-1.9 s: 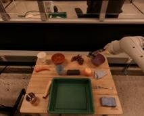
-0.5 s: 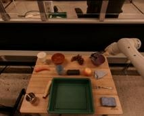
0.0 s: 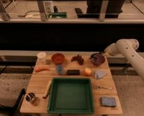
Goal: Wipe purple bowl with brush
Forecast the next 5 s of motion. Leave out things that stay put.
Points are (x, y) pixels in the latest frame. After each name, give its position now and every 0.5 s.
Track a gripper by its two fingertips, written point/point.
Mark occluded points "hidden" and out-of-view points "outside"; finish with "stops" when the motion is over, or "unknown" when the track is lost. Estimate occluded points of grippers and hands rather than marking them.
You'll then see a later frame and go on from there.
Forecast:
black dish brush: (97, 56) (95, 56) (97, 57) (99, 57) (100, 57) (101, 57) (103, 57) (104, 57) (104, 57) (101, 56) (99, 56)
robot's right gripper: (105, 52)/(105, 51) (103, 53)/(103, 53) (103, 53)/(104, 52) (105, 52)/(106, 52) (108, 54)/(108, 54) (109, 55)/(109, 54) (110, 55)/(111, 54) (112, 55)/(112, 54) (110, 54)/(110, 53) (108, 53)/(108, 52) (107, 53)/(107, 52)

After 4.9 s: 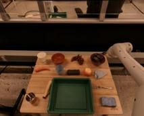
black dish brush: (99, 56) (99, 57) (102, 57) (104, 58) (103, 57) (102, 57) (101, 58) (103, 58) (103, 57) (103, 56) (102, 56)
robot's right gripper: (107, 53)/(107, 52) (106, 53)/(106, 53) (108, 55)/(108, 54) (111, 55)/(112, 54) (109, 53)/(109, 52) (107, 52)/(107, 51) (106, 53)/(106, 53) (109, 55)/(109, 55) (110, 54)/(110, 53) (107, 52)/(108, 51) (106, 52)/(106, 51)

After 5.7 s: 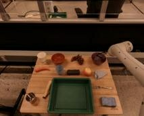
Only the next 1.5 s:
robot's right gripper: (108, 51)/(109, 51) (109, 51)/(110, 50) (106, 54)/(109, 46) (105, 56)/(109, 43)

